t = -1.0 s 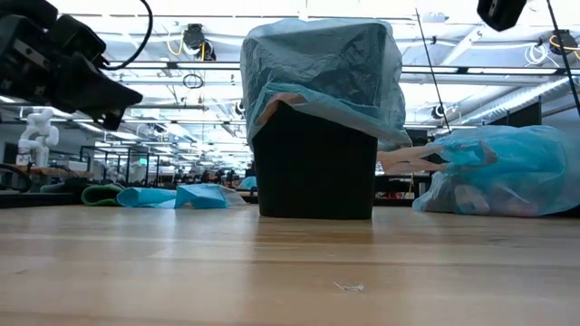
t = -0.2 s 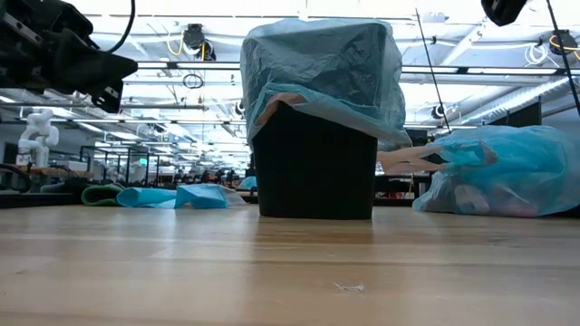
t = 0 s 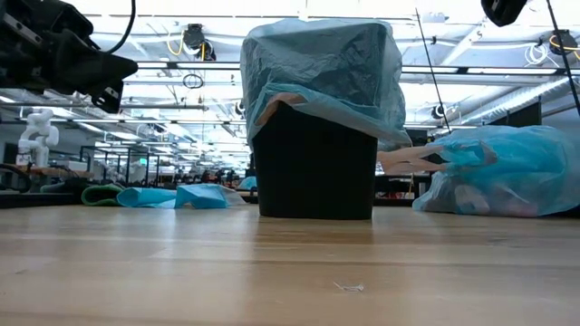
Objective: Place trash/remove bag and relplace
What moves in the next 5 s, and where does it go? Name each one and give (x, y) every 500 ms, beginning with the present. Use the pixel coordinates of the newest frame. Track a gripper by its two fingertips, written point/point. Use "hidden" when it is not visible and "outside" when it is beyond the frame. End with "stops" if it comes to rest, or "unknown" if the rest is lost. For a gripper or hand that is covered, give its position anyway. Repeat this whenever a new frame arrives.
robot's right gripper: outside outside (468, 12)/(468, 12) (477, 20)/(477, 20) (474, 55)/(474, 55) (458, 65)/(458, 65) (466, 73)/(466, 73) stops

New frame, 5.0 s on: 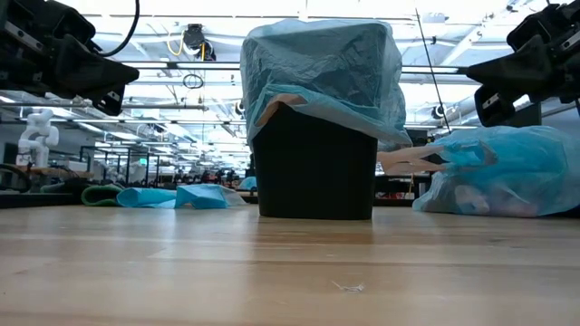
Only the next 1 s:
robot's right gripper: (466, 73)/(466, 73) (481, 65)/(481, 65) (482, 64)/(482, 64)

